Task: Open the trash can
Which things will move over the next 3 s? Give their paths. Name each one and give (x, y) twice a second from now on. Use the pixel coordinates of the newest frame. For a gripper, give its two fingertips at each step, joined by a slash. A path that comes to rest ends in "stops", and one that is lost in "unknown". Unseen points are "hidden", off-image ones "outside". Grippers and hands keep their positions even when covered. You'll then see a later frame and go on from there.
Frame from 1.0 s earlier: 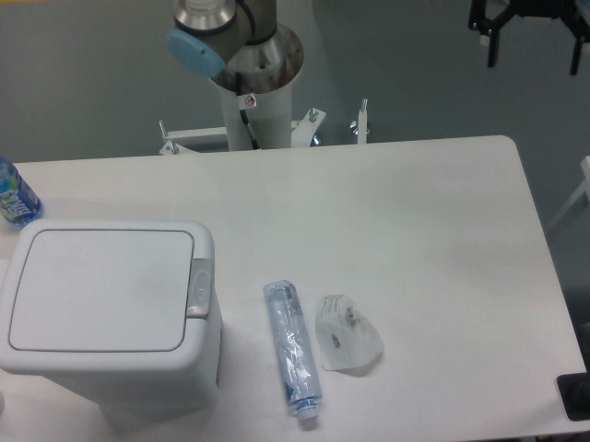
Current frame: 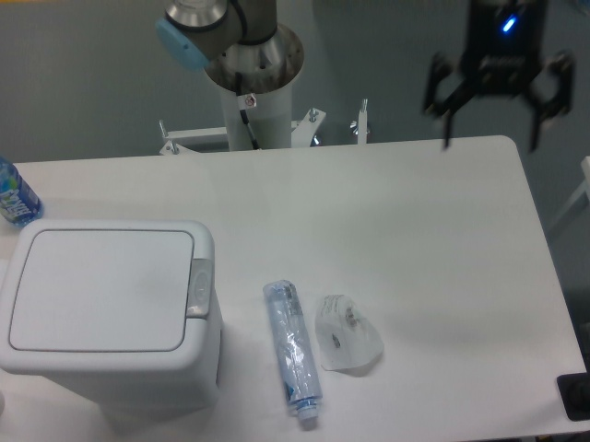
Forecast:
white trash can lid: (101, 290) (101, 290) (101, 290) (101, 290) (101, 290) (101, 290) (41, 268)
gripper: (535, 144)/(454, 145) (389, 232)/(319, 235) (312, 289)/(244, 295) (280, 298)/(213, 303) (271, 296)/(205, 300) stops

